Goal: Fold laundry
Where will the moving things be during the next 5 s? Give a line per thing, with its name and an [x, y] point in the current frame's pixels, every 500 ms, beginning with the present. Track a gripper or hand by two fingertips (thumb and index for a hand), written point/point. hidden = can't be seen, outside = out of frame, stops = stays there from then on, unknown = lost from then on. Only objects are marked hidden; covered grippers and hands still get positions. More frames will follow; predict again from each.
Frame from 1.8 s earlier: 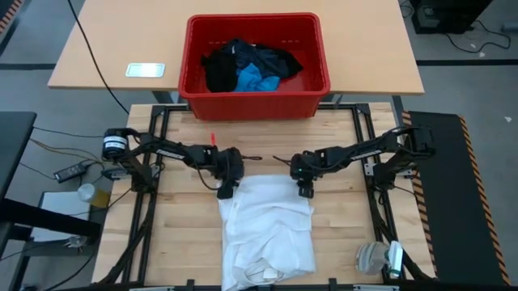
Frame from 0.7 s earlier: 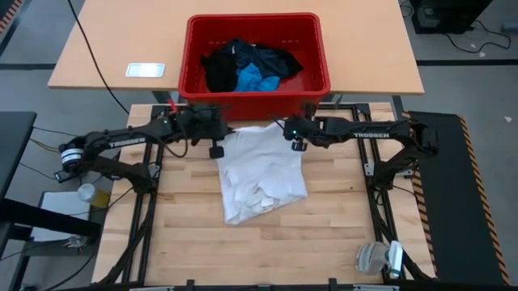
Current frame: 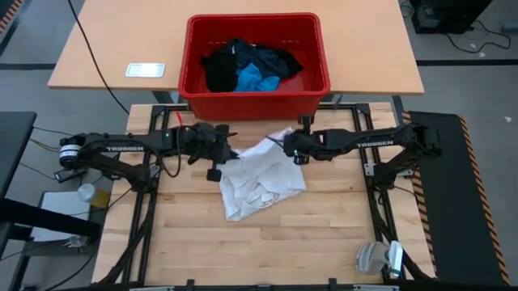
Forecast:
white garment: [261, 175] [262, 182] [263, 190] [265, 198] [265, 201] [265, 201] [265, 201] [265, 202] [263, 204] stops
robot's left gripper: [240, 157]/[240, 158] [240, 180]/[240, 180] [248, 204]/[248, 204] [247, 220]/[247, 221] [246, 229]/[244, 232] [249, 224]/[242, 236] [256, 194]/[254, 207] [250, 196]/[249, 209] [242, 212]/[239, 225] stops
robot's right gripper: [295, 133]/[295, 133] [302, 150]/[302, 150] [309, 168]/[309, 168] [312, 188]/[311, 188] [313, 198]/[312, 196] [326, 198]/[324, 187] [288, 194]/[287, 184] [278, 194]/[278, 184] [290, 189]/[290, 180] [287, 187]/[288, 178] [265, 202]/[263, 193]

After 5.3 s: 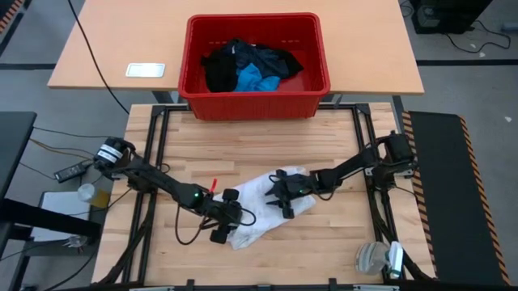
robot's left gripper: [241, 216]/[238, 228] [238, 215]/[235, 227] [232, 198]/[231, 211] [219, 185]/[221, 196] [220, 186]/[223, 198] [237, 210]/[236, 223] [217, 217]/[215, 230] [220, 215]/[218, 228] [216, 213]/[217, 225] [223, 206]/[225, 214] [225, 212]/[225, 212]
robot's right gripper: [267, 204]/[266, 196] [284, 195]/[284, 186] [272, 204]/[271, 195] [273, 203]/[273, 195] [274, 202]/[274, 194] [272, 199]/[272, 191] stops

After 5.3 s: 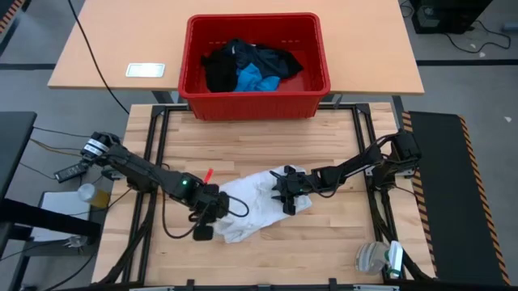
white garment: [257, 202] [256, 204] [256, 205] [260, 205] [259, 205] [259, 205] [259, 205] [259, 205] [255, 202] [248, 199] [239, 196]
robot's left gripper: [215, 221]/[215, 221] [198, 225]/[198, 226] [204, 232]/[203, 241] [239, 232]/[236, 240] [243, 239]/[239, 247] [240, 212]/[238, 221] [241, 211]/[238, 219] [262, 188]/[260, 197] [265, 186]/[264, 194] [237, 178]/[238, 184] [266, 177]/[265, 184]
robot's right gripper: [272, 197]/[273, 189] [274, 197]/[274, 190] [274, 197]/[274, 190] [271, 197]/[272, 190] [270, 198]/[270, 190] [271, 197]/[272, 189] [273, 194]/[273, 186] [291, 193]/[293, 186] [298, 201]/[300, 193] [299, 202]/[301, 194] [294, 198]/[296, 190]

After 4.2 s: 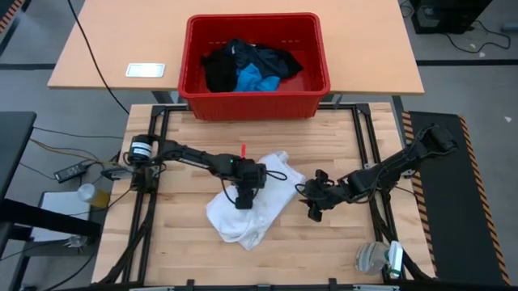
white garment: [253, 201] [245, 198] [236, 195] [227, 192] [215, 192] [203, 191] stops
human hand: outside outside outside outside outside outside outside outside [272, 242]/[282, 228] [277, 244]/[286, 228] [286, 255]/[291, 239]
robot's left gripper: [253, 186]/[252, 193] [248, 174]/[248, 181] [270, 183]/[269, 189] [246, 176]/[246, 181] [218, 171]/[219, 176] [235, 161]/[236, 167] [237, 159]/[238, 165] [230, 146]/[232, 152] stops
robot's right gripper: [300, 201]/[302, 193] [299, 202]/[300, 194] [293, 197]/[295, 188] [293, 199]/[295, 191] [294, 201]/[296, 193] [281, 188]/[283, 180] [263, 109]/[267, 101] [254, 57]/[258, 51] [249, 50]/[254, 45] [257, 77]/[263, 70] [264, 97]/[273, 87]

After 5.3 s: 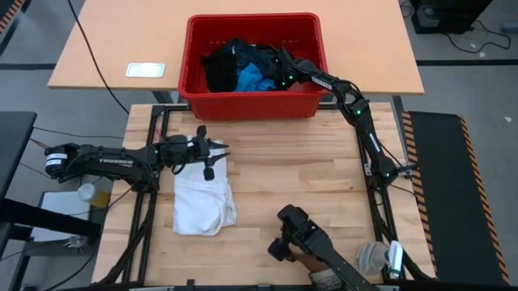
bright blue cloth: [254, 80] [253, 73] [256, 57] [259, 75] [261, 156] [268, 213] [275, 215] [272, 210] stops
robot's left gripper: [229, 147]/[230, 153] [228, 144]/[229, 151] [224, 140]/[226, 146] [223, 138]/[225, 144] [219, 145]/[220, 152] [220, 153]/[221, 160] [226, 166]/[226, 175] [230, 168]/[230, 181] [244, 166]/[245, 177] [248, 169]/[249, 177] [247, 173]/[249, 181]
robot's right gripper: [268, 97]/[275, 89] [268, 85]/[269, 84] [262, 45]/[263, 43] [265, 44]/[265, 42] [263, 140]/[263, 138] [273, 205]/[272, 203] [279, 199]/[277, 189] [288, 195]/[287, 179] [282, 195]/[283, 182] [283, 191]/[284, 177] [283, 191]/[284, 178]

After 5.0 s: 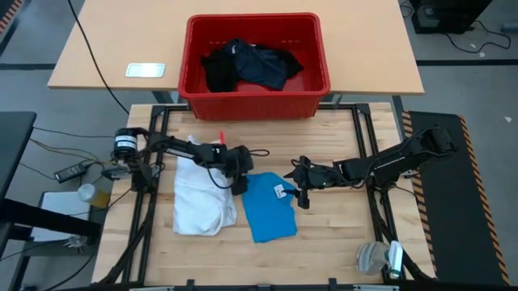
bright blue cloth: [270, 207] [269, 208] [267, 202] [257, 175] [241, 214] [249, 199] [247, 207] stops
robot's left gripper: [247, 173]/[249, 181] [247, 180]/[247, 181] [250, 174]/[250, 174] [254, 166]/[254, 166] [246, 185]/[246, 185] [246, 186]/[246, 187] [246, 186]/[246, 187] [245, 191]/[245, 191] [246, 193]/[246, 193] [246, 193]/[246, 193] [241, 182]/[241, 182]
robot's right gripper: [283, 191]/[284, 178] [285, 191]/[287, 179] [289, 183]/[291, 172] [288, 180]/[288, 168] [282, 189]/[279, 177] [278, 201]/[274, 190] [277, 191]/[273, 179] [277, 186]/[274, 177] [276, 196]/[273, 186] [272, 197]/[267, 184] [278, 185]/[277, 183]

